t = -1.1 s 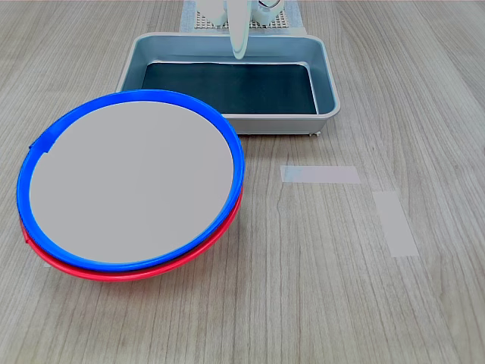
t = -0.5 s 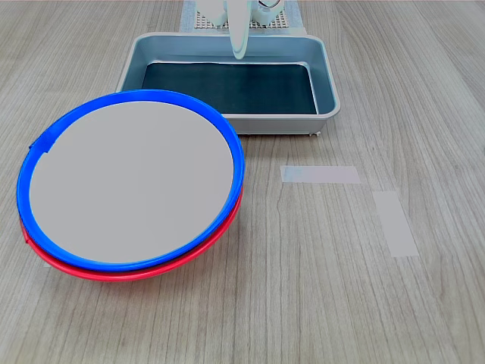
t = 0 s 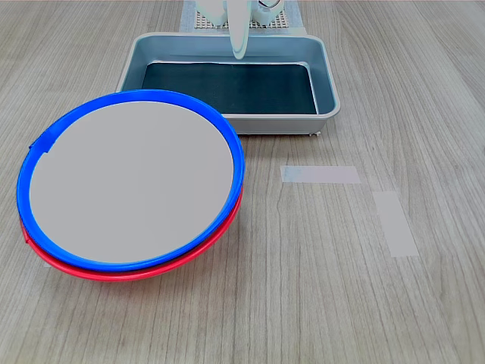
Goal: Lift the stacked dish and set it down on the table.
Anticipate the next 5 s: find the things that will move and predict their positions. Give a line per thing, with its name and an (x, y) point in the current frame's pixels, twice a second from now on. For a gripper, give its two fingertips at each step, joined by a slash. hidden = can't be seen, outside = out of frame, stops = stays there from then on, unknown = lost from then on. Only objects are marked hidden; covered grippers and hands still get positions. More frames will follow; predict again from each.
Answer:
white bowl with blue rim: (131, 182) (131, 182) (131, 182) (131, 182) (130, 183) (120, 184) (139, 159) (257, 192) (315, 228) stops
white gripper: (239, 58)/(238, 52) (220, 49)/(215, 38) (184, 40)/(172, 26) (157, 86)/(144, 89) (155, 103)/(143, 109) (149, 99)/(136, 105) (166, 79)/(157, 83) (249, 62)/(248, 59) (284, 80)/(294, 77) (270, 106)/(295, 108) (255, 132)/(296, 140)

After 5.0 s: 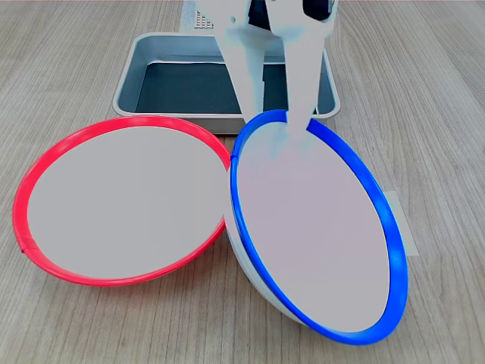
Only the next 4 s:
white bowl with blue rim: (315, 228) (363, 216) (343, 197) (354, 202) stops
white gripper: (255, 132)/(296, 140) (268, 143)/(280, 140) (256, 132)/(266, 132) (269, 139)/(278, 138) (272, 133)/(286, 132) (266, 120)/(286, 121) outside (231, 58)/(229, 51) (234, 58)/(232, 52)

